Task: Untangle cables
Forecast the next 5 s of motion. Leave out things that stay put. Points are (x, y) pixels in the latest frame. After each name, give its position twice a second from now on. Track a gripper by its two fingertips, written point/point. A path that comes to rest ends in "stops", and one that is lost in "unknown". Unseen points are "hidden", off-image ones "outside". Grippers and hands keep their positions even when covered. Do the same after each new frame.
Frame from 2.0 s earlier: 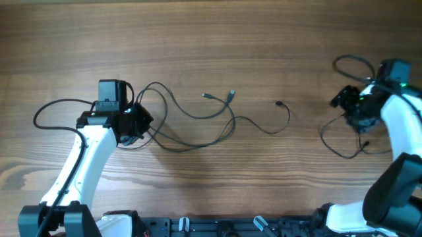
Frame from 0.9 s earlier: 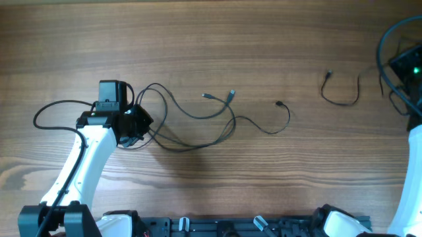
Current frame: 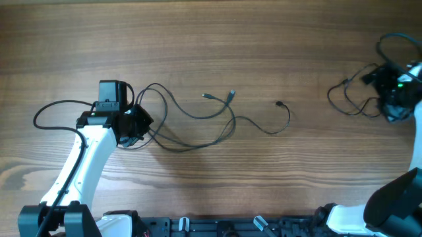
short thin black cable: (359, 97) (371, 95) stops
thick black USB cable: (190, 117) (204, 116) (208, 115) (212, 115) (231, 80) (289, 51) (305, 87) (296, 107) (344, 51) (343, 73) (359, 49)
long thin black cable: (194, 126) (198, 128) (197, 129) (196, 129) (196, 125) (204, 116) (215, 115) (219, 118) (222, 112) (229, 117) (228, 118)
robot's left gripper: (147, 126)/(147, 126) (174, 115)/(174, 115) (198, 105)/(198, 105) (203, 101)/(203, 101) (182, 125)/(187, 120) (170, 126)/(177, 122) stops
robot's right gripper: (358, 80)/(375, 104) (262, 102)/(288, 107) (216, 136)/(233, 122) (209, 133)/(215, 127) (224, 105)/(224, 105) outside (296, 36)/(296, 36) (308, 51)/(308, 51) outside (354, 33)/(356, 33) outside

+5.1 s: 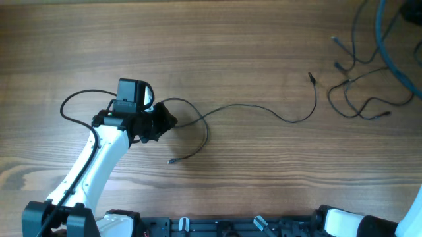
thick black USB cable: (364, 41) (388, 75) (382, 104) (387, 111) stops
long thin black cable: (227, 118) (227, 118) (227, 118) (227, 117) (227, 117) (216, 120) (193, 122) (181, 120) (196, 108) (288, 62) (385, 64)
robot's left gripper: (170, 125)/(177, 121) (170, 125)/(177, 121) (170, 126)/(177, 121) (170, 126)/(177, 121) (157, 135)/(165, 130) (137, 142)/(147, 134) (130, 143)/(140, 133) (132, 146)/(143, 136) stops
robot's right gripper: outside outside outside (399, 56)/(416, 78) (299, 70)/(324, 77) (283, 97)/(286, 97) (213, 114)/(220, 111) (183, 109)/(195, 103) (190, 108)/(190, 108) (307, 23)/(308, 23) (395, 37)/(395, 37)

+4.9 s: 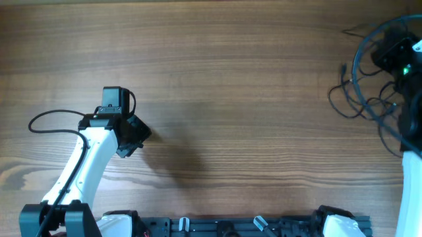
long thin black cable: (386, 61) (382, 76) (378, 82) (375, 89) stops
robot's left gripper: (135, 145)/(145, 134) (135, 145)/(145, 134) (137, 141)/(148, 130) (164, 113)/(187, 108) (135, 148)/(164, 135) (135, 142)/(164, 133) (134, 151)/(163, 141) stops
robot's right gripper: (392, 31)/(392, 32) (413, 54)/(421, 69) (384, 75)/(401, 104) (286, 69)/(314, 77) (269, 103)/(300, 105) (284, 120)/(317, 118) (282, 121)/(315, 119) (285, 121)/(318, 119) (290, 127)/(323, 119) stops

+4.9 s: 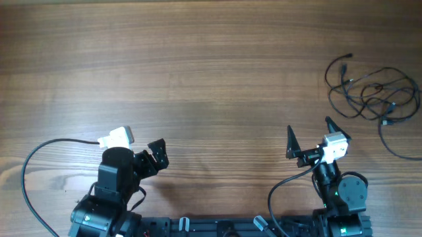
robot's left gripper: (134, 151)/(163, 141) (134, 151)/(163, 141) (134, 151)/(163, 141) (134, 151)/(163, 141) (134, 151)/(163, 141) (126, 138)/(154, 133) (124, 120)/(157, 125) (127, 124)/(160, 129) (131, 124)/(165, 131) (131, 124)/(164, 131) (137, 123)/(171, 135)

